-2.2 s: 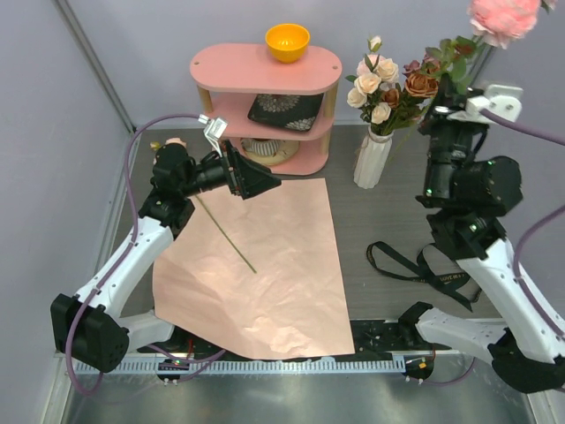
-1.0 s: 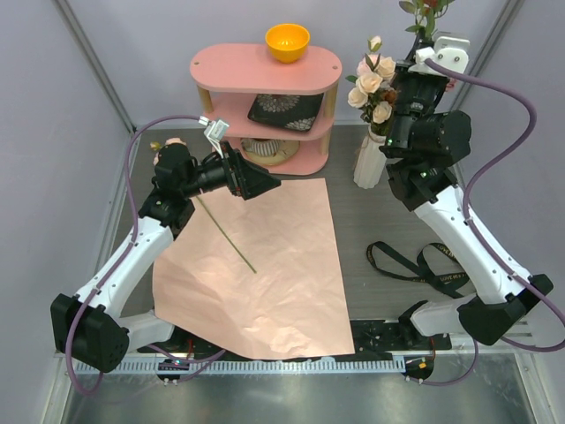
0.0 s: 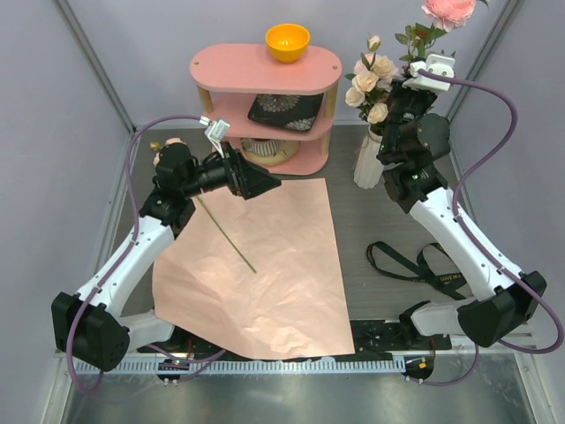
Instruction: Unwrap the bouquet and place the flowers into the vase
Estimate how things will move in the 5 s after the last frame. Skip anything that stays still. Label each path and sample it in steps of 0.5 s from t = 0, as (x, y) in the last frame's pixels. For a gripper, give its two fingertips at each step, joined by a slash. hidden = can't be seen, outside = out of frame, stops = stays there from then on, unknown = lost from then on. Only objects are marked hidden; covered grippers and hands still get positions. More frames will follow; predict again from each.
pink rose stem: (426, 57) (425, 64) (424, 77) (422, 88) (420, 88) (422, 93) stops
peach rose stem: (196, 194) (196, 194) (196, 194) (196, 194) (196, 194) (196, 194) (196, 194) (196, 194) (196, 194) (196, 195) (188, 181)
robot's left gripper: (269, 172)/(281, 181) (269, 171)/(281, 179) (268, 170)/(281, 179) (268, 172)/(280, 179) (267, 172)/(280, 179) (266, 174)/(281, 181) (261, 174)/(280, 176) (192, 194)/(212, 177) (189, 196)/(207, 182) (195, 201)/(199, 198) (192, 200)/(192, 200)
robot's right gripper: (416, 60)/(417, 60) (406, 76)/(406, 76) (405, 97)/(406, 97) (404, 110)/(405, 110) (401, 115)/(402, 115) (381, 135)/(400, 138) (373, 151)/(405, 156) (327, 205)/(353, 202) (315, 219)/(339, 212) (321, 220)/(345, 214) (322, 221)/(346, 217)

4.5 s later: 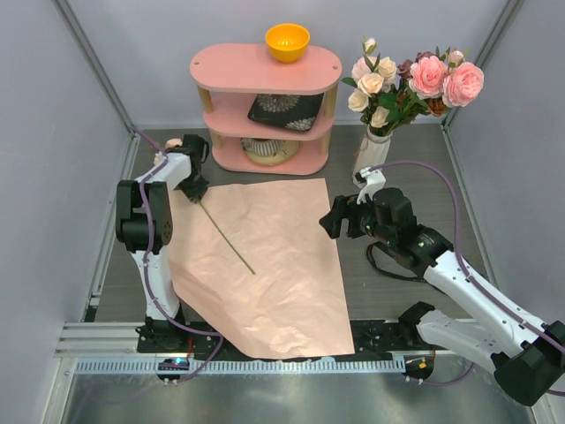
peach rose stem: (196, 195) (187, 180) (200, 167) (263, 165) (280, 164) (356, 100) (419, 34) (425, 22) (424, 22) (415, 37) (405, 58)
robot's left gripper: (195, 201)/(199, 199) (189, 197)/(190, 197) (205, 174)/(205, 174) (263, 193)/(263, 193) (266, 195)/(268, 197) (252, 187)/(267, 195) (253, 189)/(269, 197) (251, 188)/(267, 195) stops
robot's right gripper: (321, 221)/(345, 215) (322, 221)/(346, 216) (298, 203)/(320, 197) (263, 188)/(279, 184) (267, 177)/(269, 177) (333, 104)/(335, 104) (427, 47)/(430, 47) (425, 29)/(427, 29) (426, 20)/(429, 21) (422, 25)/(424, 25) (393, 78)/(395, 78)

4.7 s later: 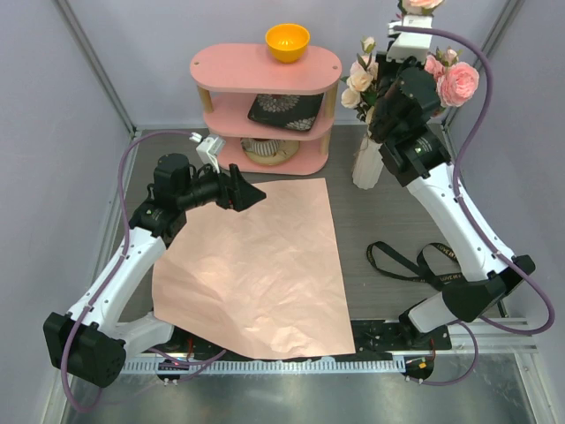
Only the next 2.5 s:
peach rose stem: (406, 51) (405, 64) (403, 76) (403, 85) (403, 87) (407, 97)
robot's right gripper: (404, 52)/(406, 52) (397, 94)/(399, 94) (403, 100)/(405, 100) (396, 104)/(398, 105) (380, 120)/(401, 124) (386, 147)/(417, 154)

